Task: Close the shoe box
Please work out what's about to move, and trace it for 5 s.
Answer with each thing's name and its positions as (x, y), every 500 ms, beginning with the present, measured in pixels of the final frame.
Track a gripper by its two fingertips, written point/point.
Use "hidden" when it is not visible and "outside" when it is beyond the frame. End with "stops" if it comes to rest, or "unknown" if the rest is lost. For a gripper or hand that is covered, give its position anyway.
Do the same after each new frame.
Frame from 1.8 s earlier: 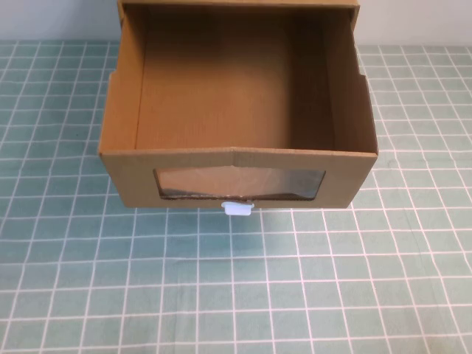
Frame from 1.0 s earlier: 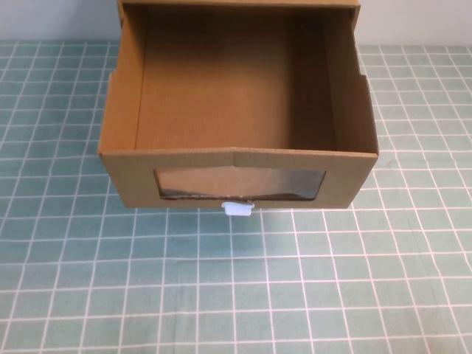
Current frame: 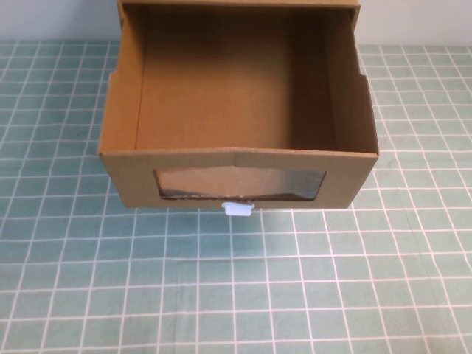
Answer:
brown cardboard shoe box drawer: (237, 108) (237, 108) (237, 108) (237, 108) (237, 108) (237, 108) (237, 108) (237, 108) (238, 105) (238, 101) (238, 97)

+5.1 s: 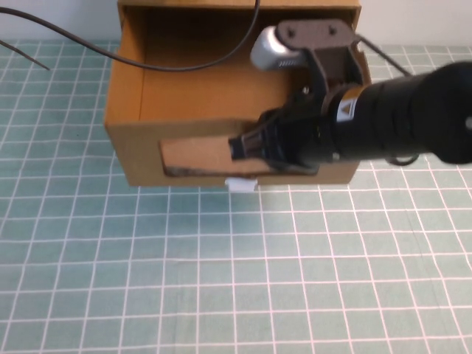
brown cardboard shoe box drawer: (238, 96) (238, 80) (237, 64) (237, 58) (237, 51) (237, 46) stops
left gripper: outside (162, 1)/(173, 3) (162, 1)/(173, 3) (163, 1)/(172, 2) outside outside outside outside (7, 302)/(18, 307) stops
right gripper: (232, 156)/(230, 142) (243, 89)/(243, 74) (240, 47)/(239, 33) (240, 41)/(240, 27) (279, 25)/(278, 13) (401, 96)/(399, 77) outside outside (469, 320)/(471, 311) (467, 323)/(471, 310) outside

